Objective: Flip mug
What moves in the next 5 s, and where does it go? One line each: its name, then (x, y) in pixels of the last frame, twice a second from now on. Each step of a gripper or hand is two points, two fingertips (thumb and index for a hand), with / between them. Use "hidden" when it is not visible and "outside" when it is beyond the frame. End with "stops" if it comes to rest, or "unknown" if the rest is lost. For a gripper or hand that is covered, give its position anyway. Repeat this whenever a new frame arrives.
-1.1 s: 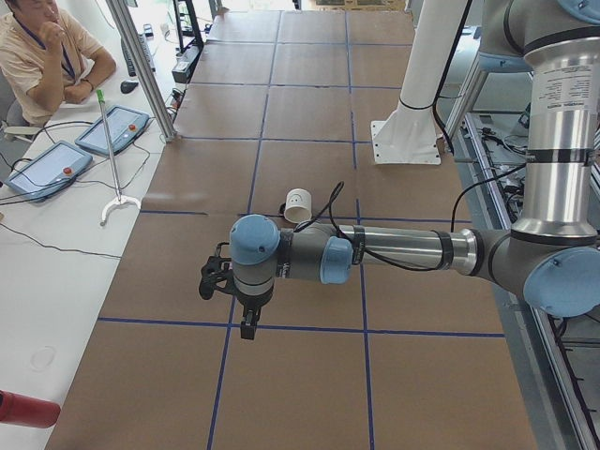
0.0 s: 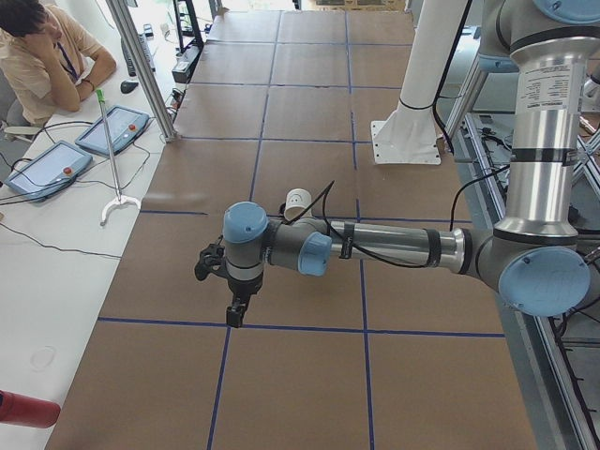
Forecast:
white mug with black handle: (297, 205) hidden hidden hidden (297, 205) hidden hidden hidden hidden (277, 124) (286, 128)
robot gripper: (233, 327)/(235, 323) (252, 287)/(254, 282) (271, 247)/(272, 241) (286, 218)/(287, 215) (296, 202)/(296, 206) (295, 182)/(295, 187) (291, 160)/(291, 166) (286, 144)/(286, 148) (280, 132)/(281, 132) (275, 121)/(276, 117) (285, 123)/(285, 119)

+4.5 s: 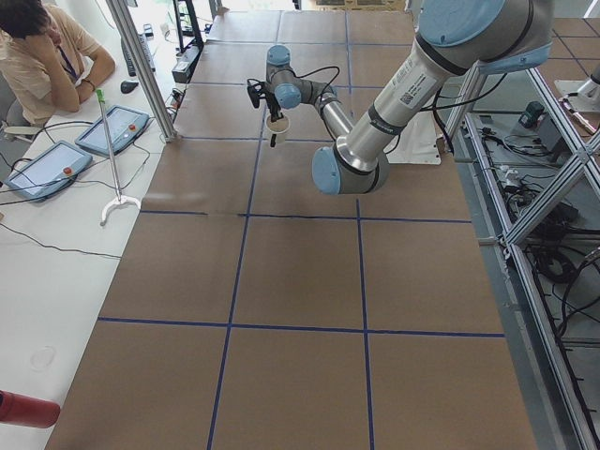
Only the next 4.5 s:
white mug with black handle: (277, 124) (286, 128) (292, 130) stops
robot gripper: (275, 121)/(276, 117) (285, 123)/(285, 119) (291, 121)/(291, 117) (281, 123)/(283, 119) (247, 183)/(249, 180) (237, 236)/(239, 231) (251, 279)/(253, 274) (266, 323)/(267, 317) (262, 330)/(263, 324) (259, 334)/(260, 328)
human hand on the left: (40, 35)/(47, 26) (40, 35)/(47, 26) (40, 35)/(47, 25) (38, 35)/(47, 26) (31, 36)/(46, 30) (26, 38)/(43, 32) (21, 39)/(38, 32) (17, 41)/(33, 33) (22, 42)/(36, 32) (26, 42)/(37, 32)

